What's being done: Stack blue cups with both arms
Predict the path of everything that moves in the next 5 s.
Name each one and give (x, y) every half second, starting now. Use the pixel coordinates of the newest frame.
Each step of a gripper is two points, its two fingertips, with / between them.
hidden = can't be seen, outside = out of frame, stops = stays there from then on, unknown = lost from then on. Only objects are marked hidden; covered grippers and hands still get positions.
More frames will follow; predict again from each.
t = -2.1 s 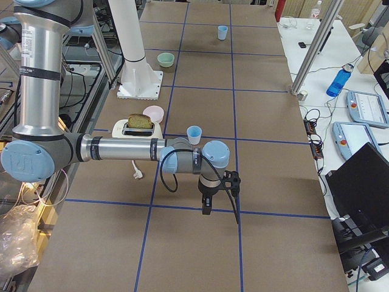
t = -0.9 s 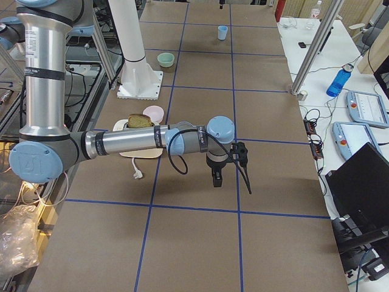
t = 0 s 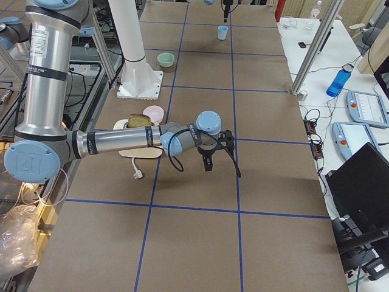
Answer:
light blue cup: hidden hidden hidden (194, 135) (194, 135) (194, 135) (194, 135) (194, 135) (194, 135) (199, 130) (204, 125)
light blue cup: (222, 32) (222, 32) (222, 32) (222, 32) (224, 34) (225, 36) (225, 40) (222, 50) (218, 59) (218, 63) (219, 68)
robot's left gripper: (224, 18)/(223, 22) (225, 22)/(224, 26) (223, 25)/(222, 29) (222, 28)/(221, 30) (221, 30)/(221, 30) (225, 28)/(225, 28) (224, 38)/(224, 38) (220, 48)/(220, 48) (216, 55)/(216, 55) (214, 57)/(214, 58) (213, 63)/(214, 63)
robot's right gripper: (205, 149)/(208, 168) (203, 147)/(206, 165) (201, 145)/(205, 163) (199, 142)/(204, 159) (198, 138)/(203, 154) (196, 133)/(200, 147) (195, 132)/(199, 146) (193, 135)/(197, 147) (193, 138)/(196, 145) (196, 139)/(196, 140) (201, 135)/(201, 135)

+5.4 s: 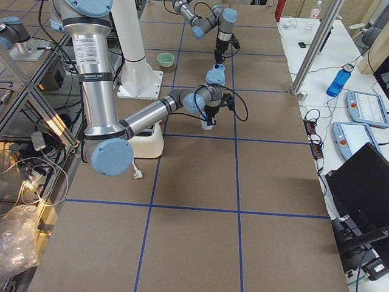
light blue cup: (207, 121) (212, 108) (215, 98) (216, 96) (217, 90) (218, 80) (219, 73) stops
light blue cup: (219, 71) hidden hidden (216, 83) stops
robot's left gripper: (215, 69)/(215, 69) (215, 74)/(215, 74) (214, 77)/(214, 78) (213, 79)/(214, 79) (215, 72)/(218, 76) (221, 55)/(223, 60) (224, 44)/(225, 49) (225, 39)/(224, 44) stops
robot's right gripper: (210, 123)/(210, 123) (216, 107)/(216, 107) (217, 101)/(218, 101) (218, 100)/(218, 100) (219, 94)/(219, 94) (220, 82)/(220, 83) (217, 73)/(217, 74) (218, 71)/(218, 72) (218, 73)/(218, 74) stops

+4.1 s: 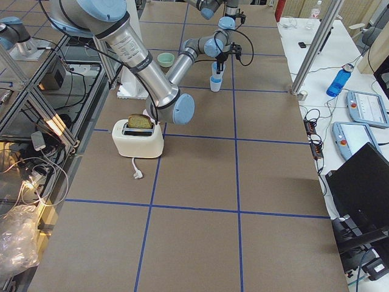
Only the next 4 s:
light blue cup: (218, 70) (217, 71) (217, 72) (216, 73) (216, 77) (216, 81) stops
robot's left gripper: (225, 39)/(224, 44) (225, 39)/(224, 44) (225, 39)/(224, 44) (225, 39)/(224, 44) (225, 39)/(224, 44) (228, 35)/(227, 40) (232, 26)/(230, 31) (232, 15)/(229, 19) (230, 8)/(226, 12)
robot's right gripper: (218, 74)/(218, 74) (217, 75)/(217, 75) (217, 75)/(217, 75) (217, 75)/(217, 76) (217, 73)/(218, 76) (228, 72)/(229, 83) (239, 83)/(240, 95) (248, 106)/(251, 119) (244, 144)/(243, 161)

